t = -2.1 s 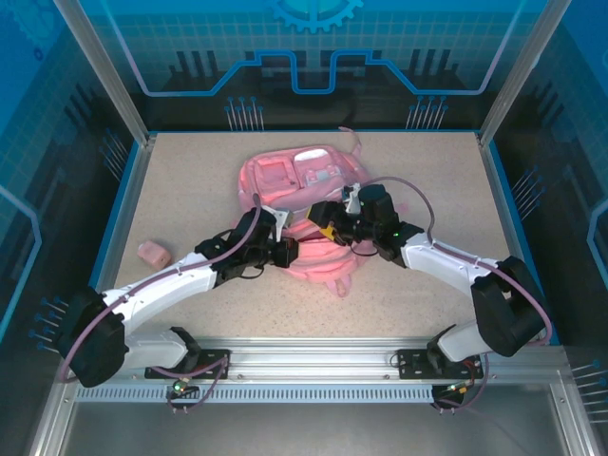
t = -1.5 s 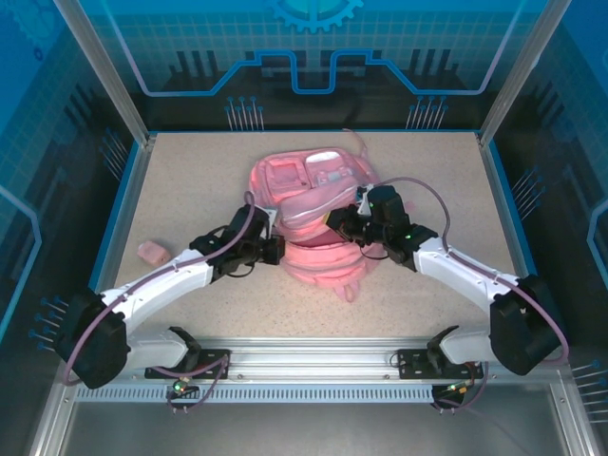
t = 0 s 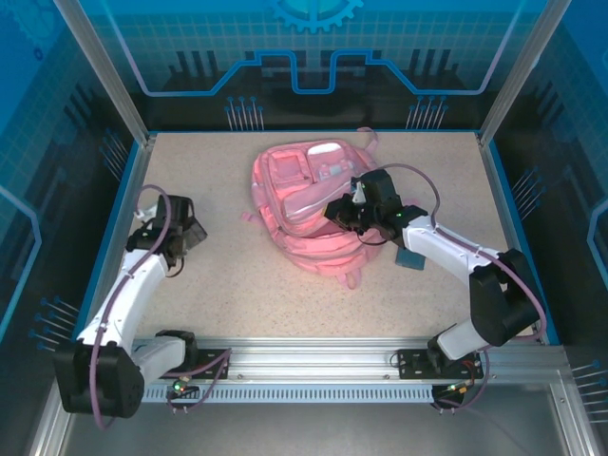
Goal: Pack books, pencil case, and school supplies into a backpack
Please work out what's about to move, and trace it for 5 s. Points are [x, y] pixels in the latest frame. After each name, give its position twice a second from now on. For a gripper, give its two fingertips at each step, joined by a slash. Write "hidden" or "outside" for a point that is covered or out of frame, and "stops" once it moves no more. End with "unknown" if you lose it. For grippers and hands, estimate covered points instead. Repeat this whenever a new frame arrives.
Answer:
pink backpack: [319, 207] [319, 207] [319, 207] [315, 206] [310, 204] [304, 203] [301, 202] [301, 202] [302, 202] [303, 202] [308, 202]
small pink box: hidden [159, 259] [159, 259] [201, 246] [255, 228] [290, 222] [302, 218] [302, 213] stops
robot's left gripper: [157, 247]/[189, 227] [131, 255]/[155, 228] [146, 258]/[163, 240] [168, 241]/[182, 229] [246, 219]/[261, 213] [276, 225]/[288, 219] [291, 226]/[302, 218] [298, 213]/[307, 203] [286, 222]/[301, 205] [272, 218]/[289, 211] [272, 207]/[299, 218]
robot's right gripper: [326, 212]/[328, 213] [325, 210]/[327, 212] [325, 211]/[326, 212] [323, 212]/[325, 213] [312, 199]/[313, 201] [300, 184]/[301, 185] [296, 179]/[298, 181] [297, 175]/[298, 176] [297, 178]/[298, 180] [303, 183]/[304, 185] [310, 187]/[311, 188]

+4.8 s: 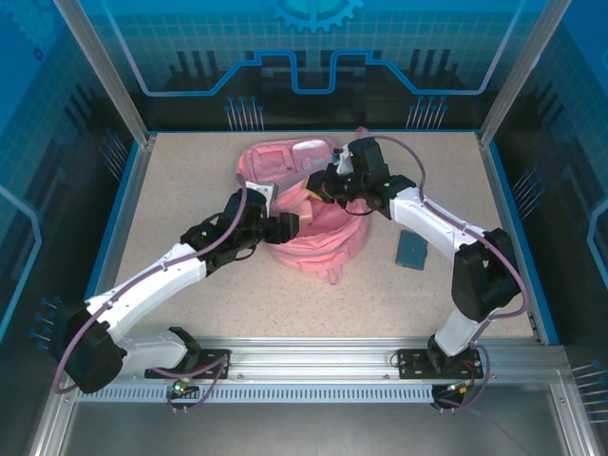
pink backpack: [304, 202] [315, 202] [321, 201] [324, 203] [327, 203] [331, 201] [333, 199] [332, 199] [331, 199] [324, 199] [311, 199]
small pink box: [298, 214] [308, 211] [315, 210] [318, 210] hidden hidden hidden hidden hidden hidden hidden
robot's left gripper: [270, 213]/[294, 216] [278, 197]/[302, 211] [291, 190]/[296, 193] [298, 192]/[301, 193] [300, 197]/[302, 198] [321, 204]/[329, 209] [289, 209]/[311, 218] [295, 230]/[307, 237] [304, 229]/[309, 232] [303, 229]/[304, 230] [304, 244]/[304, 244]
robot's right gripper: [306, 185]/[307, 186] [318, 187]/[319, 188] [332, 203]/[340, 211] [326, 217]/[331, 221] [318, 196]/[322, 199] [359, 223]/[367, 230] [356, 218]/[374, 233] [347, 219]/[363, 234] [347, 222]/[361, 236] [347, 224]/[354, 230] [328, 223]/[330, 225]

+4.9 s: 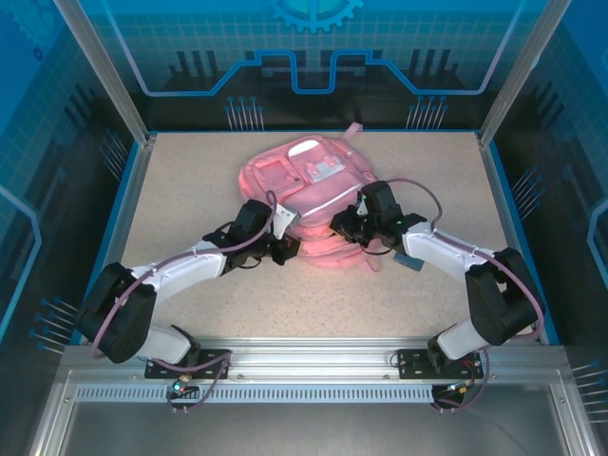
pink backpack: [314, 199] [298, 199] [295, 199] [295, 199] [294, 200] [293, 200] [290, 201] [274, 204] [262, 204] stops
robot's left gripper: [302, 242]/[302, 242] [309, 242]/[319, 246] [264, 222]/[287, 219] [249, 229]/[276, 219] [269, 239]/[283, 227] [283, 234]/[285, 232] [274, 231]/[275, 231] [226, 231]/[240, 218] [221, 238]/[231, 224] [235, 237]/[239, 229] [236, 239]/[237, 238]
robot's right gripper: [332, 224]/[335, 227] [325, 217]/[333, 224] [326, 242]/[342, 242] [308, 249]/[317, 246] [313, 250]/[313, 250] [314, 246]/[314, 246] [355, 219]/[355, 219] [309, 233]/[309, 233] [255, 239]/[255, 238] [256, 240]/[257, 240] [301, 234]/[301, 234]

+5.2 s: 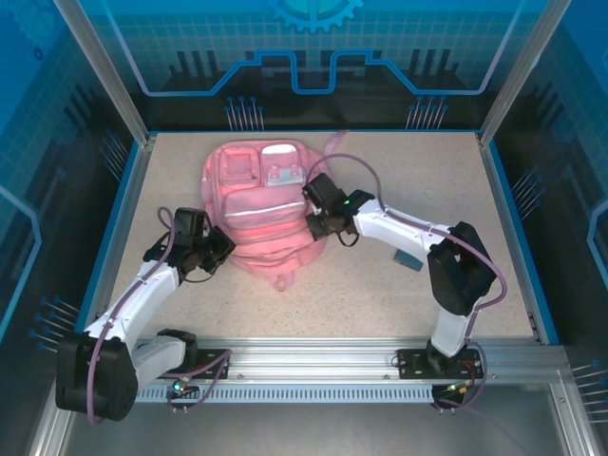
pink backpack: [267, 205] [260, 205] [255, 206] [255, 207] [257, 207] [257, 208] [260, 210] [268, 213] stops
robot's left gripper: [231, 243]/[232, 243] [230, 249]/[235, 243] [231, 242]/[240, 229] [240, 243]/[242, 240] [240, 243]/[240, 243] [240, 245]/[240, 245] [245, 245]/[248, 242] [269, 249]/[282, 242] [246, 229]/[269, 220] [248, 216]/[271, 206] [261, 215]/[279, 206]
robot's right gripper: [321, 221]/[322, 220] [321, 212]/[322, 211] [275, 238]/[276, 238] [271, 244]/[271, 244] [286, 241]/[286, 240] [309, 212]/[309, 212] [320, 209]/[337, 204] [316, 217]/[340, 213] [301, 221]/[321, 216] [286, 222]/[306, 216] [289, 232]/[304, 225]

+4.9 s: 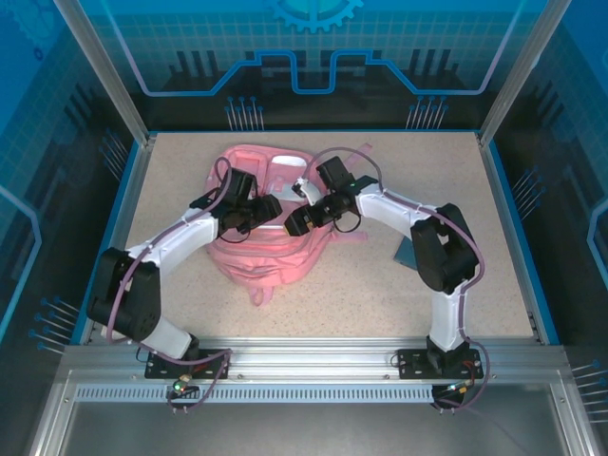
robot's left gripper: [259, 215]/[278, 206] [262, 214]/[280, 205] [261, 214]/[279, 205] [264, 214]/[279, 207] [265, 213]/[279, 206] [265, 213]/[279, 206] [264, 213]/[278, 206] [256, 207]/[269, 200] [288, 200]/[294, 198] [282, 202]/[287, 200] [282, 203]/[286, 201]
robot's right gripper: [286, 229]/[303, 222] [293, 235]/[310, 227] [284, 225]/[303, 217] [288, 239]/[302, 230] [296, 244]/[303, 238] [295, 249]/[304, 239] [296, 243]/[302, 236] [304, 238]/[304, 237] [316, 227]/[320, 225] [303, 241]/[311, 234] [300, 240]/[305, 234]

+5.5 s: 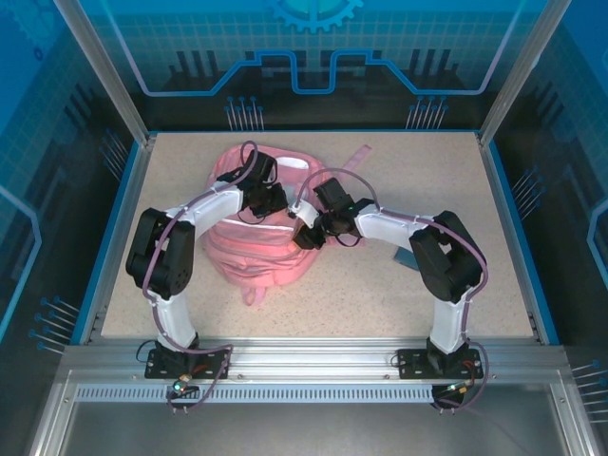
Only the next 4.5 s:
robot's left gripper: [281, 202]/[284, 201] [282, 202]/[284, 202] [286, 202]/[286, 202] [273, 200]/[282, 193] [264, 227]/[279, 222] [272, 249]/[281, 246] [279, 248]/[287, 244] [285, 244]/[287, 243] [278, 246]/[278, 246] [256, 250]/[256, 249]
robot's right gripper: [295, 239]/[299, 234] [298, 237]/[299, 237] [285, 249]/[285, 249] [293, 246]/[308, 238] [302, 229]/[318, 235] [292, 226]/[304, 235] [285, 227]/[298, 236] [281, 227]/[292, 237] [290, 229]/[297, 234] [300, 224]/[305, 227]

